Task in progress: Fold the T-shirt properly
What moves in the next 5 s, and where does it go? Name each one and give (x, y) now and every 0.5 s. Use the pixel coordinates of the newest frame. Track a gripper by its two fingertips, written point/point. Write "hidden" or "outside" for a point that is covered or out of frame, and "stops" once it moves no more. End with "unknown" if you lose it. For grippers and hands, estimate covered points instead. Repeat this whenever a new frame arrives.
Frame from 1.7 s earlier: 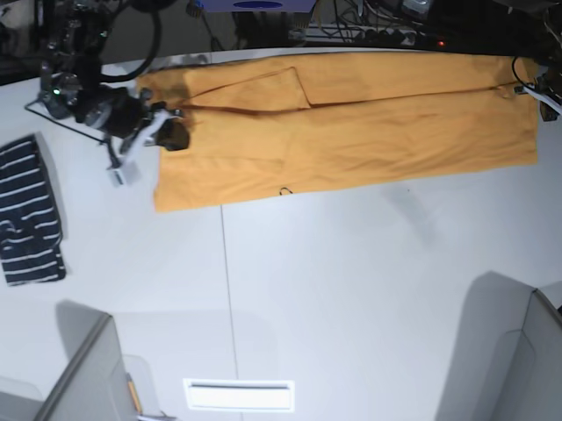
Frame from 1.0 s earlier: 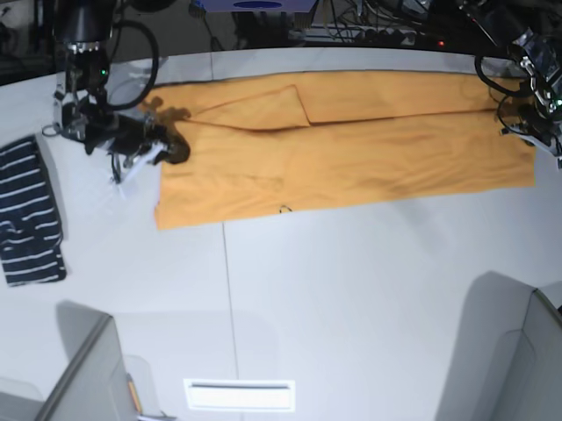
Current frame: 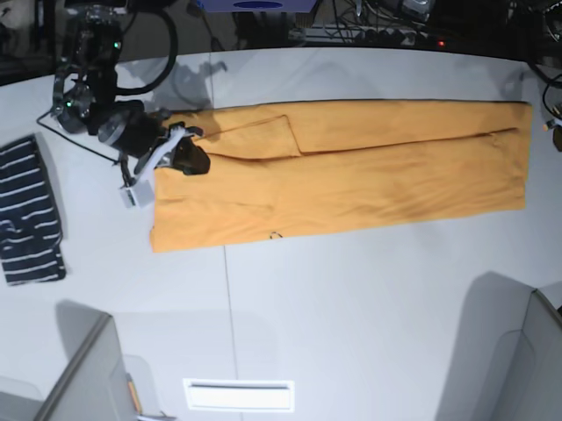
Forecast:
orange T-shirt: (334, 170) (334, 170) (334, 170) (334, 170) (334, 170) (341, 169) (345, 167) (332, 168) (323, 168) (321, 169) (318, 169)
robot's left gripper: (556, 149)/(556, 149) (558, 141)/(531, 154) (540, 146)/(512, 154) (533, 150)/(503, 154) (509, 153)/(507, 153) (530, 149)/(528, 150) (502, 153)/(499, 152) (444, 153)/(442, 153) (403, 154)/(400, 154) (386, 167)/(384, 167) (371, 161)/(369, 160)
robot's right gripper: (203, 177)/(202, 177) (203, 168)/(203, 168) (203, 169)/(203, 169) (203, 169)/(203, 169) (203, 169)/(203, 169) (207, 165)/(207, 165) stops

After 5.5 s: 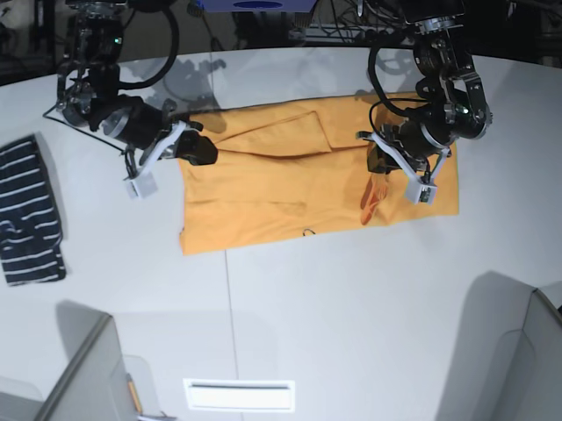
orange T-shirt: (318, 169) (317, 169) (316, 170) (316, 170) (305, 169) (288, 168) (287, 170) (309, 173) (346, 174) stops
robot's left gripper: (371, 166)/(368, 166) (368, 166)/(365, 166) (363, 164)/(360, 164) (362, 163)/(360, 163) (365, 165)/(334, 159) (324, 171)/(293, 157) (371, 165)/(370, 165) (403, 166)/(403, 166) (444, 180)/(444, 180) (554, 136)/(553, 136) outside
robot's right gripper: (210, 166)/(210, 166) (210, 166)/(210, 166) (210, 166)/(210, 166) (211, 166)/(210, 166) (210, 166)/(210, 166) (210, 166)/(210, 166) (203, 185)/(203, 185) (183, 183)/(183, 183) (233, 199)/(214, 190) (219, 218)/(198, 210) (265, 200)/(246, 196)

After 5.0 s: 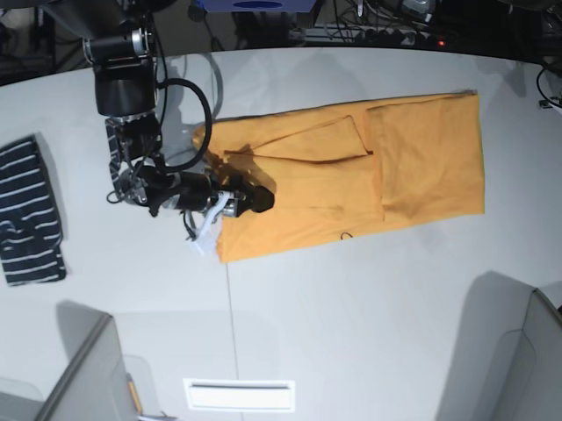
orange T-shirt: (346, 174) (346, 173) (346, 172) (341, 173) (342, 174) (364, 175) (386, 175) (380, 179) (373, 184) (366, 188) (356, 192)
robot's left gripper: outside (557, 133)/(557, 133) (559, 132)/(558, 132) (531, 135)/(530, 135) (460, 158)/(460, 158) (456, 158)/(455, 158) (437, 158)/(437, 158) (424, 157)/(423, 157) (475, 133)/(474, 133) (490, 117)/(489, 117) (459, 152)/(458, 152)
robot's right gripper: (265, 200)/(246, 196) (283, 191)/(263, 190) (268, 186)/(266, 186) (259, 193)/(258, 193) (286, 205)/(284, 204) (367, 202)/(365, 202) (389, 212)/(387, 213) (378, 225)/(375, 225) (393, 209)/(390, 210) (387, 208)/(385, 209) (392, 206)/(390, 206)

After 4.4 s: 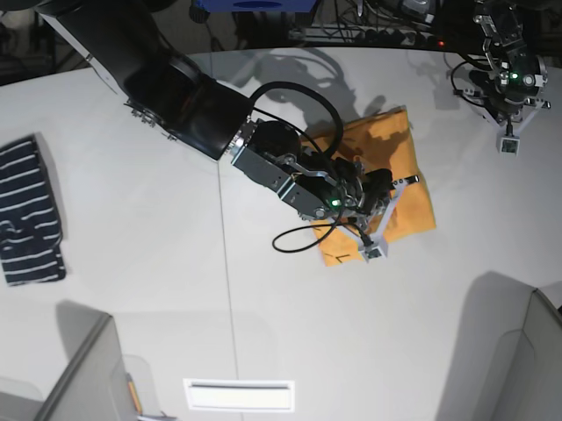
orange T-shirt: (368, 187) (358, 191) (348, 196) (338, 200) (323, 211) (307, 223) (301, 227) stops
robot's left gripper: (489, 116)/(489, 116) (472, 139)/(472, 139) (432, 172)/(432, 171) (382, 195)/(381, 195) (344, 208)/(344, 208) (438, 175)/(438, 175) (477, 154)/(477, 154) (481, 156)/(481, 156) (498, 149)/(498, 149) (523, 135)/(523, 135) (513, 133)/(512, 133)
robot's right gripper: (386, 207)/(384, 208) (393, 205)/(390, 205) (391, 208)/(389, 209) (359, 223)/(357, 224) (309, 258)/(307, 259) (323, 258)/(321, 259) (359, 238)/(322, 250) (378, 221)/(339, 234) (406, 204)/(369, 223) (402, 249)/(386, 256) (299, 250)/(298, 250)

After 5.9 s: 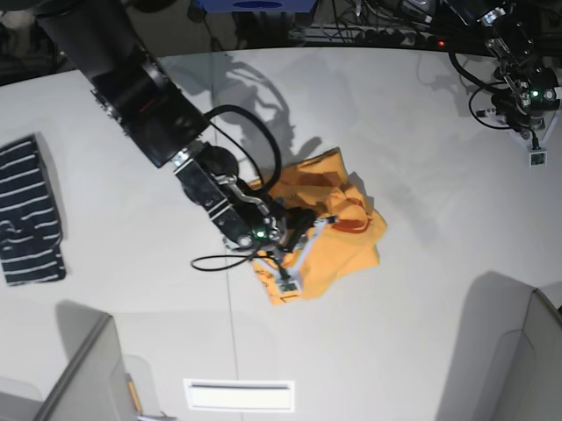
robot's left gripper: (511, 124)/(510, 124) (511, 124)/(510, 124) (500, 138)/(500, 138) (407, 188)/(406, 188) (329, 244)/(329, 244) (356, 249)/(356, 249) (416, 277)/(416, 277) (511, 166)/(511, 166) (520, 153)/(520, 153) (516, 145)/(516, 146) (509, 142)/(509, 142)
robot's right gripper: (299, 242)/(298, 242) (350, 263)/(350, 263) (351, 286)/(351, 286) (275, 258)/(275, 258) (254, 237)/(253, 237) (240, 242)/(240, 242) (263, 232)/(263, 232) (328, 224)/(328, 224) (337, 201)/(337, 202) (350, 204)/(350, 204) (366, 234)/(352, 238)

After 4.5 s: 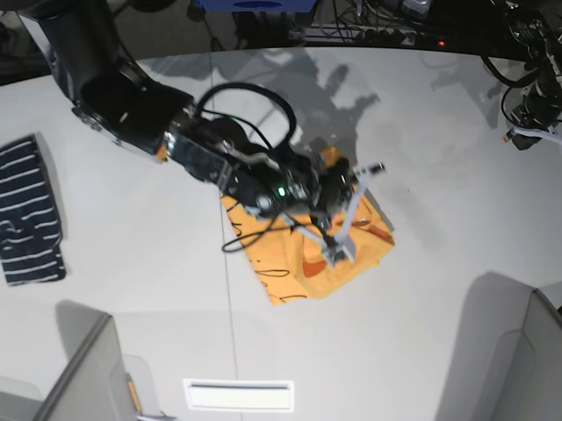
orange T-shirt: (308, 225) (309, 224) (309, 224) (309, 224) (309, 224) (309, 224) (310, 225) (312, 226) (313, 228) (317, 228) (320, 228)
robot's left gripper: (516, 145)/(516, 146) (509, 142)/(509, 142) (398, 196)/(397, 196) (385, 238)/(340, 230) (368, 245)/(326, 234) (366, 231)/(326, 220) (351, 232)/(345, 231) (375, 248)/(373, 247) (408, 257)/(406, 256) (426, 254)/(406, 252) (399, 191)/(348, 188)
robot's right gripper: (350, 204)/(350, 204) (366, 234)/(352, 238) (253, 257)/(232, 256) (202, 239)/(182, 236) (204, 239)/(184, 236) (204, 239)/(184, 236) (205, 239)/(185, 236) (205, 237)/(186, 234) (206, 234)/(187, 231) (212, 234)/(192, 231) (211, 234)/(192, 231)

